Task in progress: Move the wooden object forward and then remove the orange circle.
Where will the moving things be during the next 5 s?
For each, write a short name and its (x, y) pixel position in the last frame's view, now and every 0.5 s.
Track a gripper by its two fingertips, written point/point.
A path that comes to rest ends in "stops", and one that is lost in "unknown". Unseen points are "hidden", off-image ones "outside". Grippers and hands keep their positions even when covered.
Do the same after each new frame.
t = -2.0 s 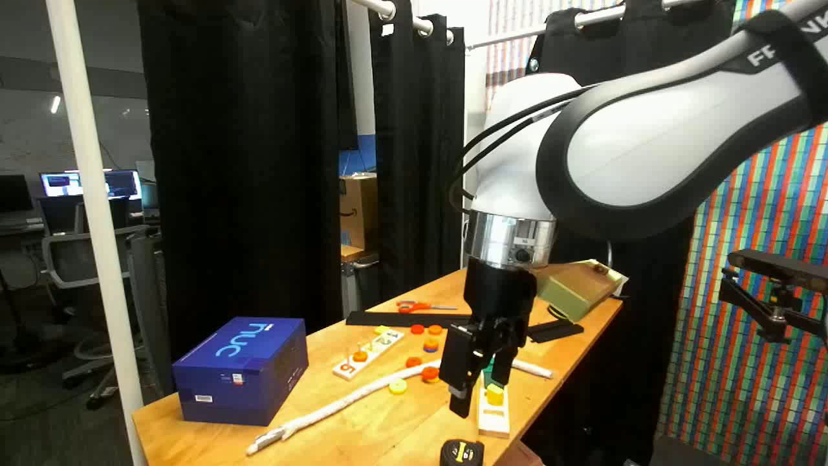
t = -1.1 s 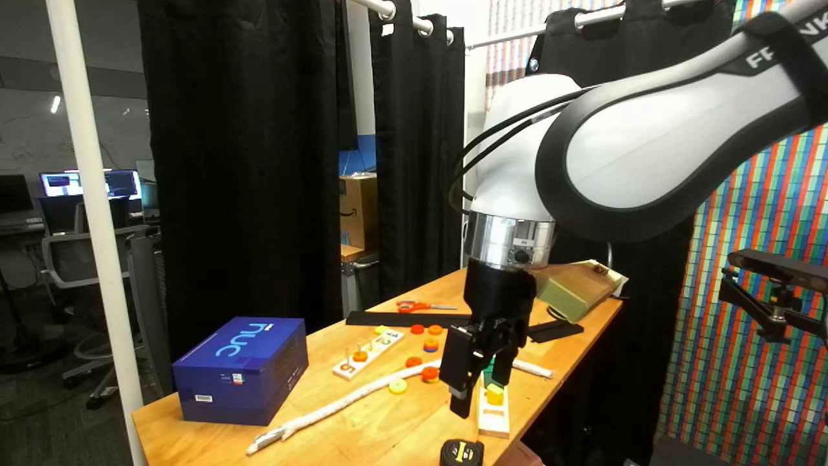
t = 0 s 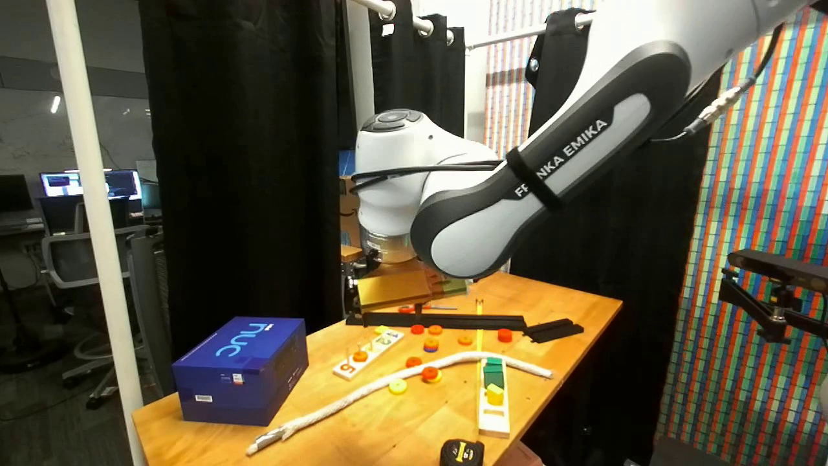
gripper: (415, 314)/(366, 323) (406, 319)/(362, 322) (360, 345)/(320, 338) (356, 315)/(324, 301) (374, 329)/(346, 315) (380, 350)/(352, 337) (379, 361)/(349, 350) (375, 358)/(345, 348) (382, 351)/(353, 343) (384, 356)/(356, 348) (386, 359)/(358, 352)

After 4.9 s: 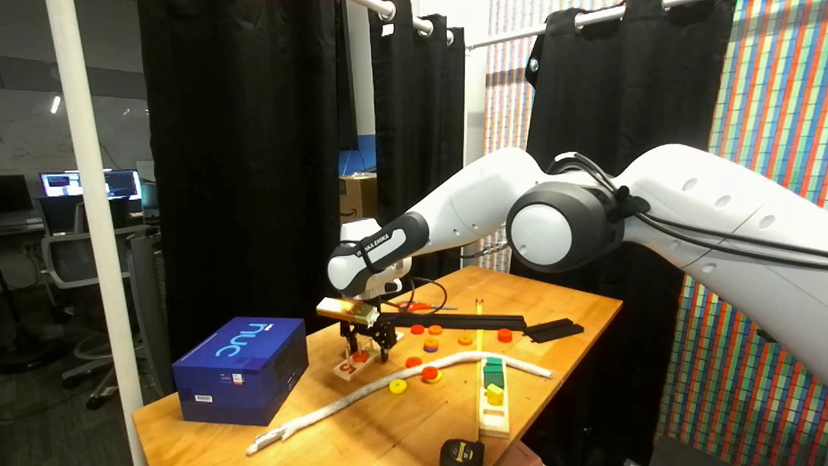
wooden number peg board: (369, 353) (367, 353) (363, 350) (356, 345) (348, 339) (347, 337) (366, 352) (366, 366) (380, 364) (411, 364) (426, 391)
orange ring: (360, 356) (358, 356) (355, 352) (349, 347) (341, 340) (340, 337) (359, 353) (355, 367) (366, 367) (396, 368) (410, 395)
gripper: (386, 359)/(358, 352) (379, 356)/(360, 352) (378, 355)/(359, 351) (369, 347)/(349, 342) (360, 339)/(340, 334) (361, 337)/(339, 332) (384, 353)/(360, 346) (385, 371)/(361, 361) (380, 377)/(360, 361) (421, 374)/(403, 356) (436, 402)/(417, 382)

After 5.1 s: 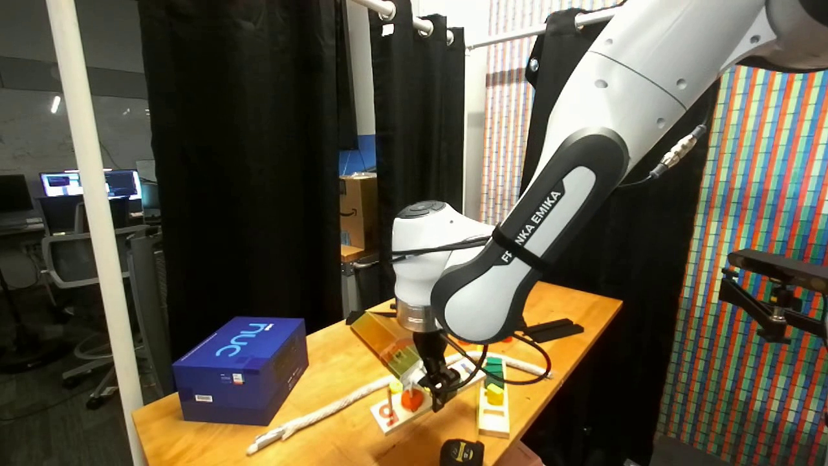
wooden number peg board: (427, 395) (425, 420) (420, 433) stops
orange ring: (411, 399) (408, 424) (404, 443) stops
gripper: (437, 406)/(417, 386) (434, 434)/(413, 412) (431, 452)/(410, 431) (424, 452)/(403, 433) (427, 454)/(391, 429) (415, 434)/(370, 422) (414, 405)/(366, 399) (422, 407)/(375, 397) (422, 414)/(379, 397) (423, 439)/(384, 416) (418, 457)/(380, 432)

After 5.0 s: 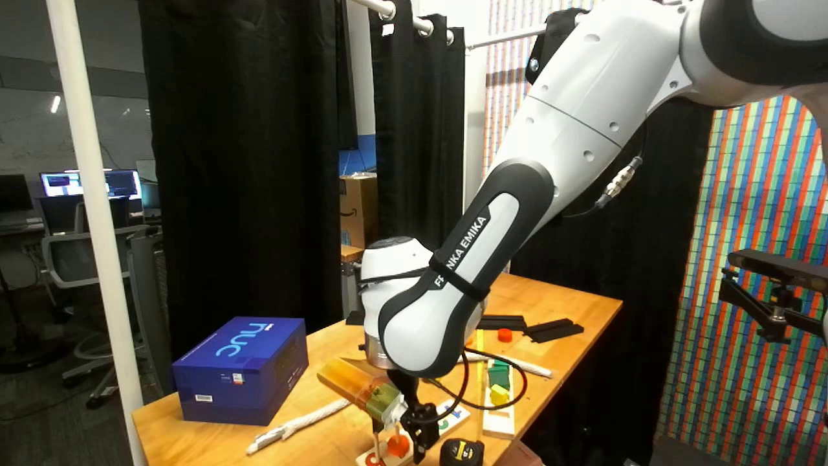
wooden number peg board: (414, 436) (414, 436) (413, 435) (411, 435) (406, 433) (398, 433) stops
orange ring: (399, 445) (399, 445) (396, 444) (393, 442) (387, 435) (375, 411) (368, 375) (366, 351) (365, 355) stops
gripper: (418, 457)/(380, 432) (417, 459)/(379, 433) (410, 458)/(381, 437) (401, 453)/(384, 441) (394, 446)/(377, 434) (381, 422)/(363, 411) (374, 384)/(356, 376) (377, 355)/(359, 350) (381, 364)/(365, 361) (376, 365)/(360, 363) (374, 365)/(359, 364)

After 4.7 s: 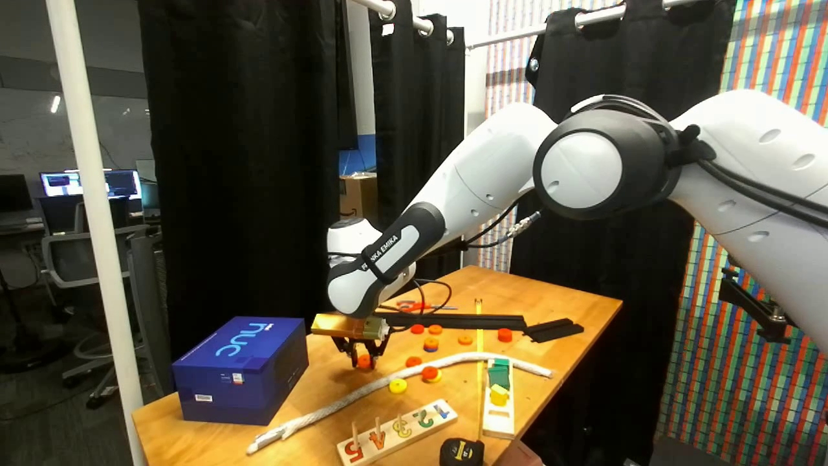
gripper: (374, 365)/(358, 364) (375, 364)/(359, 362) (383, 361)/(356, 359) (382, 352)/(347, 354) (372, 316)/(331, 325) (408, 274)/(366, 290) (476, 251)/(439, 270) (525, 267)/(491, 285) (523, 272)/(482, 277) (562, 269)/(525, 278) (583, 262)/(552, 277)

